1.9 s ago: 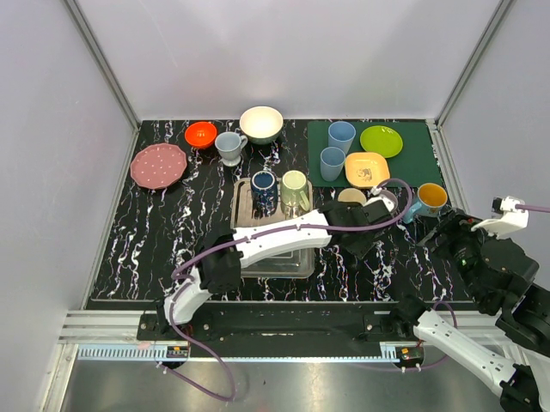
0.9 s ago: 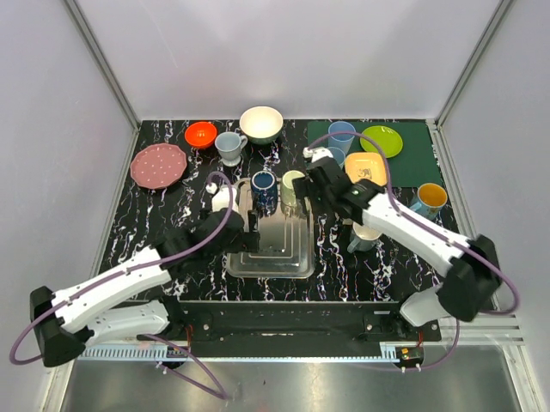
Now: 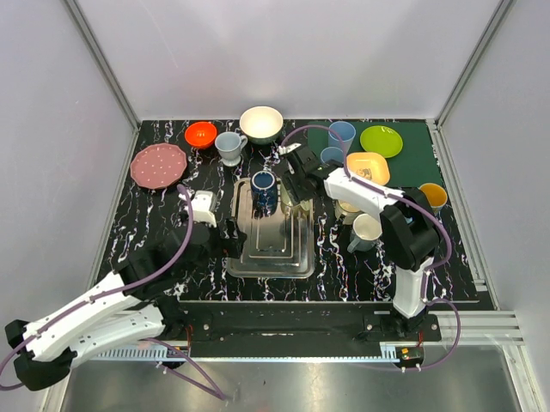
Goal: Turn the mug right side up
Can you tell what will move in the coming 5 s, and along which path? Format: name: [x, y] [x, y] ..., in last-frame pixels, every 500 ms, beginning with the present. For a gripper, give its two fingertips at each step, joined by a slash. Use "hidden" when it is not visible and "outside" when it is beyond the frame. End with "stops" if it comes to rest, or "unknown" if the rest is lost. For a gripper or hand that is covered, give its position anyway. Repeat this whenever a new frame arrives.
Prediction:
light green mug: [295, 190] [292, 190] [292, 186] [269, 176] [261, 173] [263, 173] [256, 173] [225, 183] [203, 186] hidden hidden
left gripper: [242, 251]/[235, 223] [244, 252]/[242, 223] [243, 250]/[237, 221] [257, 238]/[262, 222] [263, 218]/[268, 209] [269, 205]/[271, 200] [262, 205]/[265, 200] [229, 208]/[233, 203] [206, 209]/[212, 206] [203, 204]/[211, 202] [200, 201]/[213, 199]
right gripper: [293, 203]/[307, 203] [295, 203]/[305, 202] [300, 203]/[306, 204] [276, 194]/[279, 196] [268, 192]/[270, 196] [270, 193]/[273, 197] [277, 195]/[281, 200] [309, 207]/[302, 202] [332, 226]/[318, 210] [332, 232]/[320, 216] [331, 233]/[319, 218]

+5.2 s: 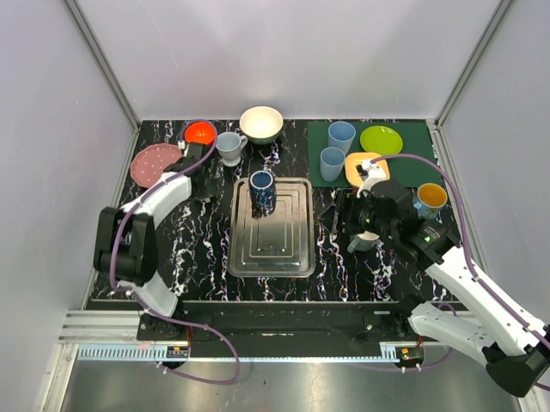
dark blue mug: [262, 189] [262, 189] [264, 191] [264, 191] [263, 191] [264, 189] [274, 170] [285, 175] [285, 176] [286, 173] [296, 170]
left gripper: [199, 201]/[214, 197] [257, 216]/[269, 212] [256, 216]/[268, 214] [254, 211]/[259, 209] [253, 211]/[258, 210] [253, 209]/[257, 207] [272, 195]/[273, 191] [280, 202]/[282, 197] [281, 205]/[283, 200] [282, 205]/[282, 200] [284, 218]/[280, 209]
right gripper: [331, 233]/[318, 218] [330, 233]/[318, 219] [331, 235]/[318, 220] [332, 236]/[320, 222] [331, 236]/[320, 223] [326, 234]/[316, 224] [299, 223]/[302, 228] [289, 216]/[291, 221] [285, 206]/[287, 211] [284, 204]/[287, 208] [296, 200]/[299, 204]

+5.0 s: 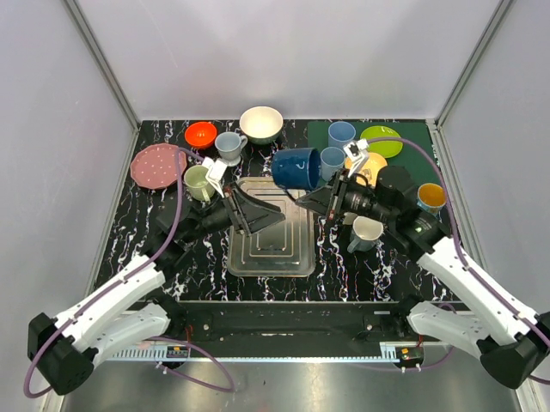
dark blue mug: [296, 170] [372, 191] hidden hidden hidden hidden hidden [394, 245] stops
left gripper: [284, 218]/[280, 209] [267, 212]/[269, 206] [264, 218]/[267, 213] [261, 225]/[264, 220] [261, 227]/[264, 223] [261, 228]/[265, 224] [261, 230]/[264, 225] [256, 236]/[262, 229] [245, 234]/[249, 221] [245, 229]/[244, 207] [246, 227]/[242, 200]
right gripper: [296, 200]/[298, 204] [366, 214]/[370, 219] [383, 237]/[388, 242] [383, 256]/[389, 260] [383, 262]/[389, 265] [380, 262]/[387, 266] [376, 252]/[388, 263] [381, 227]/[389, 238] [327, 194]/[332, 209] [305, 198]/[307, 219] [297, 203]/[297, 227]

